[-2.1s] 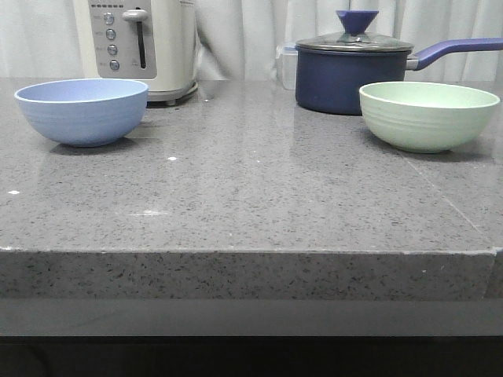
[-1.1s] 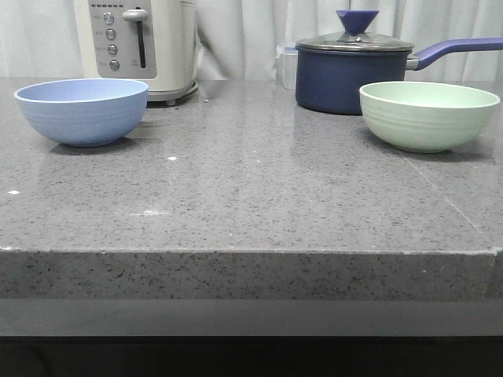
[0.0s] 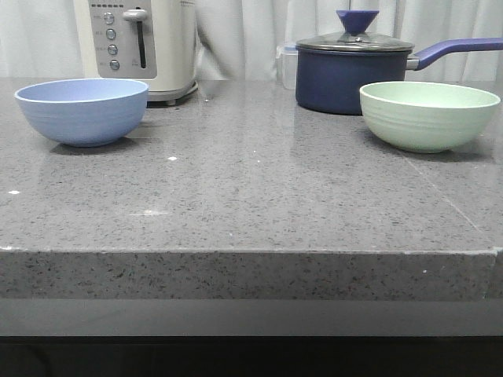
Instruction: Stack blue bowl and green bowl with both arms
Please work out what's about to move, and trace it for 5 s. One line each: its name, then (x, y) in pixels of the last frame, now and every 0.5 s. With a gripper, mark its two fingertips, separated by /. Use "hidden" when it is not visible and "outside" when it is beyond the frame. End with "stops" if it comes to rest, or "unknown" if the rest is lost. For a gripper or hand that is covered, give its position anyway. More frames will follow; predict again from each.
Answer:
green bowl: (429, 116) (429, 116) (429, 116) (429, 116) (429, 116) (380, 98) (330, 79) (294, 75) (280, 96) (266, 117) (263, 122)
right gripper: outside outside outside outside (466, 96)/(501, 101) (419, 83)/(448, 87) (370, 71)/(392, 74) (334, 65)/(354, 67) (319, 72)/(345, 72) (304, 79)/(337, 77) (380, 57)/(415, 55)

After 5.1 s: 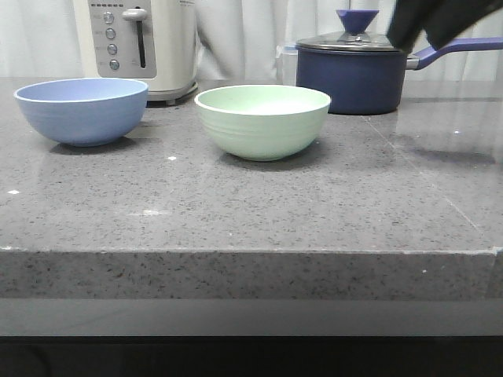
blue bowl: (82, 112) (82, 112) (82, 112) (82, 112) (82, 112) (82, 112) (92, 108) (152, 87) (213, 66) (264, 55) (267, 92)
left gripper: outside outside outside outside outside outside (66, 92)/(13, 106) (122, 71)/(80, 83) (179, 50)/(146, 59) (227, 40)/(203, 47) (230, 78)/(208, 80)
right gripper: (400, 52)/(435, 50) (381, 116)/(404, 113) (351, 133)/(360, 140) (340, 133)/(349, 140) stops

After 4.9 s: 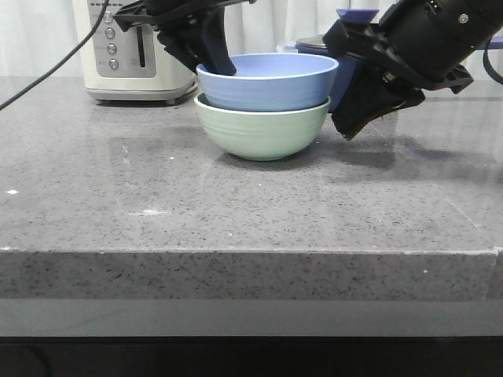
right gripper: (340, 132)/(348, 139) (340, 132)/(348, 139) (340, 132)/(348, 139) (345, 128)/(354, 135) (367, 112)/(376, 119) outside outside outside outside outside outside

